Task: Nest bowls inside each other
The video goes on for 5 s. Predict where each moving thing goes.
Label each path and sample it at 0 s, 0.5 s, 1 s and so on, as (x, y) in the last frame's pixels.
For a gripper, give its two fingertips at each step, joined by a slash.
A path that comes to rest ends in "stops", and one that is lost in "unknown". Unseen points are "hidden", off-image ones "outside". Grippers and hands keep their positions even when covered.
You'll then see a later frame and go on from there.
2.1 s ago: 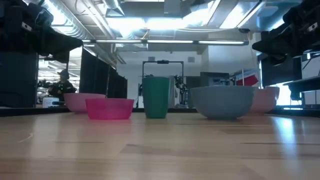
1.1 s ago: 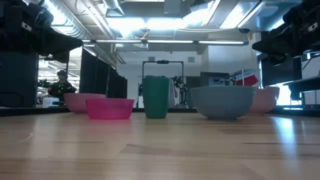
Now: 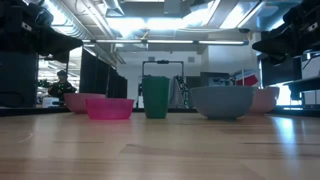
light grey-blue bowl: (222, 102) (222, 102) (222, 102) (222, 102) (222, 102) (222, 102) (222, 102) (222, 102) (226, 100) (237, 73) (245, 83)
robot's left gripper: (81, 44)/(81, 44) (81, 44)/(81, 44) (81, 44)/(81, 44) (84, 44)/(84, 44) (86, 49)/(86, 49) stops
robot's right gripper: (253, 47)/(253, 47) (253, 47)/(253, 47) (253, 47)/(253, 47) (248, 36)/(248, 36) (225, 7)/(225, 7) (207, 56)/(207, 57) (218, 78)/(219, 80) (229, 99)/(230, 100) (225, 96)/(225, 96) (239, 63)/(239, 63) (256, 82)/(256, 82)

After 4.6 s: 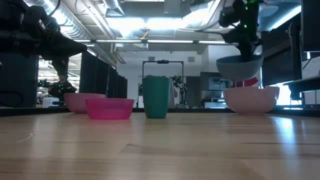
light grey-blue bowl: (239, 68) (246, 87) hidden hidden hidden hidden hidden hidden hidden hidden hidden
robot's left gripper: (86, 49)/(86, 49) (86, 49)/(86, 49) (86, 49)/(86, 49) (86, 49)/(86, 49) (86, 48)/(86, 48) (87, 41)/(87, 41) (87, 44)/(87, 44) (92, 67)/(94, 68) (93, 85)/(96, 87) (85, 87)/(86, 89) (86, 90)/(87, 92)
robot's right gripper: (244, 66)/(244, 66) (256, 84)/(256, 84) (255, 91)/(255, 91) (253, 95)/(255, 95) (240, 81)/(245, 82) (203, 64)/(206, 68) (195, 62)/(198, 66) (195, 62)/(198, 66) (198, 64)/(201, 68) stops

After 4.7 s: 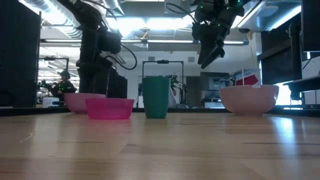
pink bowl: (85, 103) (85, 103) (88, 103) (94, 85) (124, 43) (158, 52) (177, 88) (181, 98) stops
robot's left gripper: (85, 89)/(86, 90) (85, 93)/(86, 95) (88, 99)/(88, 99) (85, 87)/(85, 87) (119, 36)/(119, 36) (142, 29)/(142, 29) (153, 82)/(153, 82) (177, 67)/(173, 66) (90, 8)/outside outside outside
robot's right gripper: (199, 64)/(201, 68) (199, 64)/(201, 68) (199, 65)/(202, 68) (207, 70)/(210, 72) (218, 69)/(220, 71) (220, 68)/(222, 70) (221, 68)/(222, 70) (221, 67)/(222, 70) (222, 67)/(223, 70) (225, 72)/(225, 75) (229, 77)/(229, 80)

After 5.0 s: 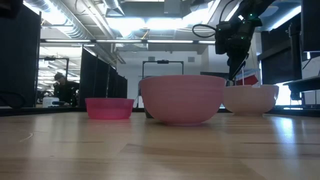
pink bowl: (182, 100) (182, 100) (182, 100) (182, 100) (182, 99) (179, 99) (177, 99) stops
dark teal bowl: hidden hidden (34, 21) (115, 16) (179, 34) (177, 61) (176, 82) (176, 87) stops
robot's left gripper: outside outside (0, 54)/outside (147, 27)/(147, 27) (170, 54)/(170, 54) (174, 74)/(174, 74) (172, 81)/(172, 81) (170, 77)/(170, 74) (140, 49)/(138, 46) (103, 72)/(100, 71) (102, 85)/(98, 85)
robot's right gripper: (229, 77)/(229, 80) (229, 76)/(229, 80) (227, 68)/(227, 72) (223, 58)/(223, 62) (221, 59)/(220, 62) (220, 59)/(220, 62) (221, 59)/(221, 63) (221, 59)/(221, 63) (222, 60)/(222, 63) stops

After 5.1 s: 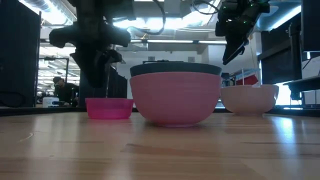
translucent magenta bowl: (110, 109) (110, 109) (110, 109) (123, 97) (154, 68) (185, 39) (185, 54) (180, 60) (177, 66) hidden hidden
robot's left gripper: (100, 88)/(96, 87) (107, 96)/(103, 97) (104, 107)/(100, 107) (99, 100)/(99, 100) (151, 18)/(151, 18) (175, 30)/(175, 30) (166, 62)/(166, 62) (165, 65)/(165, 65) (166, 59)/(163, 57) (166, 32)/(159, 28) (139, 49)/(129, 46)

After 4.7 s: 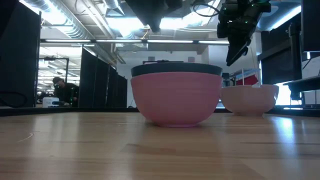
pink bowl: (177, 98) (176, 98) (176, 98) (175, 98) (174, 98) (174, 92) (179, 60) (191, 45) (209, 49) (227, 51) (239, 66)
dark teal bowl: (177, 87) (177, 87) (177, 87) (177, 87) (175, 87) (175, 81) (179, 51) (191, 39) (208, 44) (224, 47) (235, 63)
robot's left gripper: (155, 36)/(148, 31) (146, 52)/(136, 50) (137, 69)/(127, 68) (145, 78)/(135, 77) (145, 84)/(136, 84) (144, 82)/(143, 82) (156, 43)/(155, 43) (172, 38)/(172, 38) (202, 41)/(202, 41) (222, 48)/(222, 48) (235, 63)/(235, 63)
robot's right gripper: (227, 62)/(227, 66) (227, 62)/(227, 66) (227, 62)/(227, 66) (227, 62)/(227, 66) (226, 62)/(227, 66) (226, 62)/(227, 66) (224, 57)/(225, 61) (226, 20)/(227, 25) outside outside/(244, 4) (246, 2)/(249, 6)

